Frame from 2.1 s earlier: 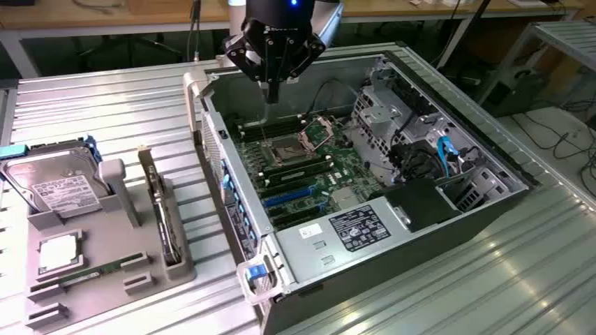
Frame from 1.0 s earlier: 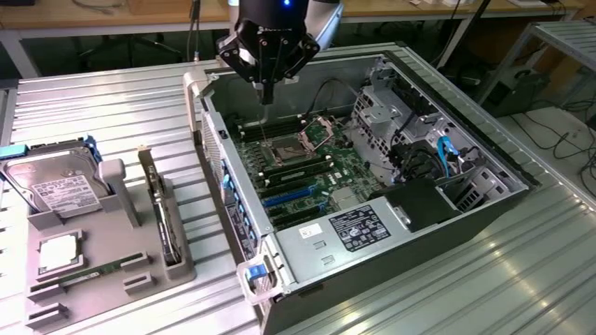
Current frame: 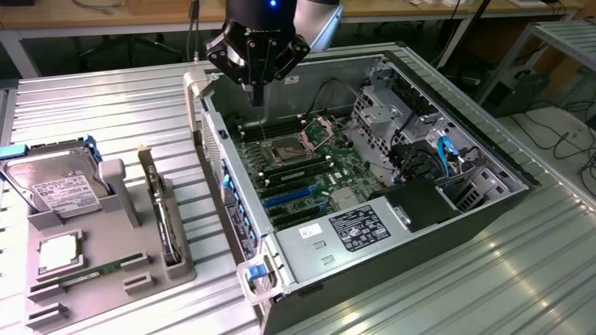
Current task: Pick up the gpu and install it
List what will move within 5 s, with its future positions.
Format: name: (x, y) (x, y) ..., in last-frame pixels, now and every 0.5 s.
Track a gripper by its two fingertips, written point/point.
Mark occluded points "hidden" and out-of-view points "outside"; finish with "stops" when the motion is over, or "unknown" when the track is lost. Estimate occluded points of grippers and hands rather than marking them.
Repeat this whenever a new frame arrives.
gripper: (257, 103)/(256, 103) (254, 103)/(253, 103) (249, 104)/(249, 104) (218, 111)/(218, 111) (187, 119)/(187, 119) (181, 121)/(180, 121) (173, 123)/(173, 123) (166, 125)/(165, 125) (158, 127)/(157, 127) (146, 131)/(146, 131) (137, 134)/(136, 134)

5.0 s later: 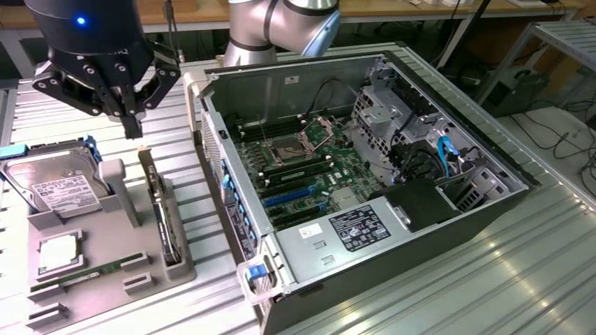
gripper: (137, 134)/(136, 134) (129, 136)/(128, 136) (127, 137)/(126, 137) (127, 137)/(126, 137) (127, 137)/(126, 137) (134, 136)/(118, 138) (147, 134)/(104, 141) (150, 139)/(103, 148) (151, 145)/(105, 155) (152, 148)/(106, 159) (154, 155)/(109, 165)

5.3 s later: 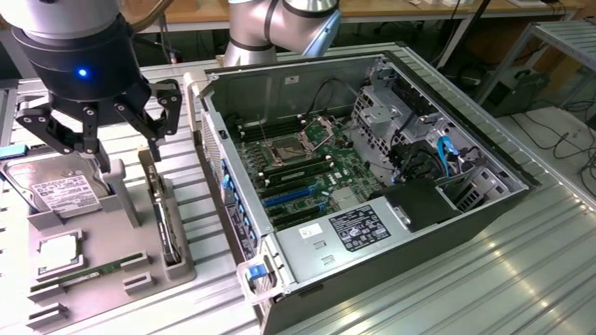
gripper: (155, 158)/(110, 167) (156, 162)/(112, 171) (158, 167)/(115, 177) (159, 170)/(116, 180) (159, 171)/(116, 180) (159, 172)/(117, 182) (160, 174)/(117, 184) (160, 176)/(118, 185) (161, 178)/(119, 188) (162, 182)/(121, 192) (163, 187)/(123, 197)

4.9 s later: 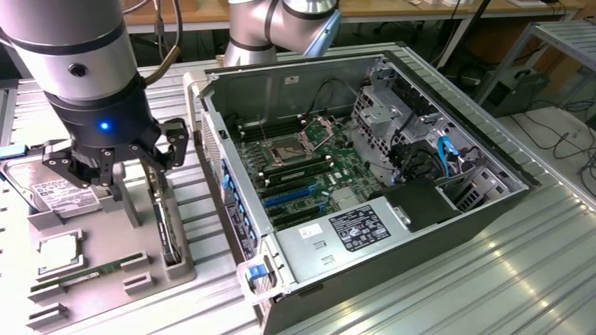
gripper: (163, 186)/(123, 196) (165, 193)/(125, 203) (167, 198)/(128, 208) (170, 202)/(132, 212) (172, 208)/(134, 218) (174, 212)/(137, 223) (177, 215)/(141, 225) (179, 218)/(143, 228) (180, 221)/(145, 231) stops

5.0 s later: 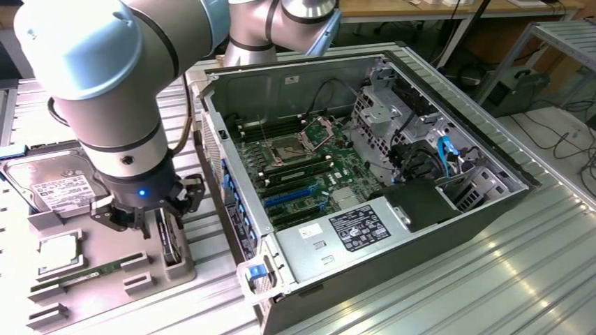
gripper: (181, 225)/(148, 234) (180, 226)/(152, 234) (179, 226)/(154, 233) (173, 229)/(161, 232) (173, 229)/(161, 232) (173, 229)/(161, 232) (173, 228)/(161, 232) (172, 226)/(160, 229) stops

